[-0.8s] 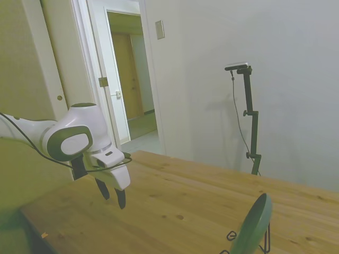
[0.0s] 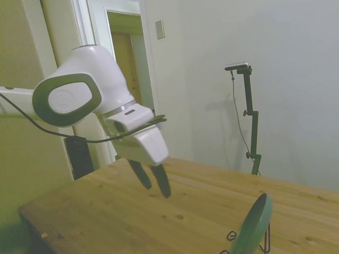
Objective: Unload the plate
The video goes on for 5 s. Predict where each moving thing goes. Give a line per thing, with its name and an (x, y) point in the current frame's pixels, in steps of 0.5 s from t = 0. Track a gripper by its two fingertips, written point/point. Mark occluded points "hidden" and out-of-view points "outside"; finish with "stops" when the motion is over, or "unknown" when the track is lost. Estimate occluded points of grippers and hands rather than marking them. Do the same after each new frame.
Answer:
green plate: (251, 230) (251, 230) (251, 230) (251, 230) (251, 230) (251, 230) (251, 230) (252, 229) (254, 226) (250, 205) (235, 177)
black wire plate stand: (249, 247) (249, 247) (249, 247) (249, 247) (249, 247) (249, 247) (249, 247) (250, 245) (252, 240) stops
gripper: (163, 193)/(146, 185) (231, 193)/(207, 186) (253, 182)/(225, 176) (298, 210)/(261, 199) (294, 214)/(259, 202) (293, 222)/(259, 210) (289, 224)/(261, 213) (281, 222)/(268, 216) (275, 219)/(274, 219) (273, 202)/(273, 202) (253, 161)/(253, 161)

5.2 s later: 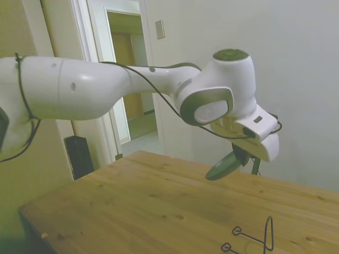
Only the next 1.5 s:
green plate: (226, 165) (215, 175) (219, 190) (222, 197)
gripper: (242, 164)/(242, 164) (231, 179)/(231, 179) (237, 198)/(237, 198) (242, 202)/(241, 201)

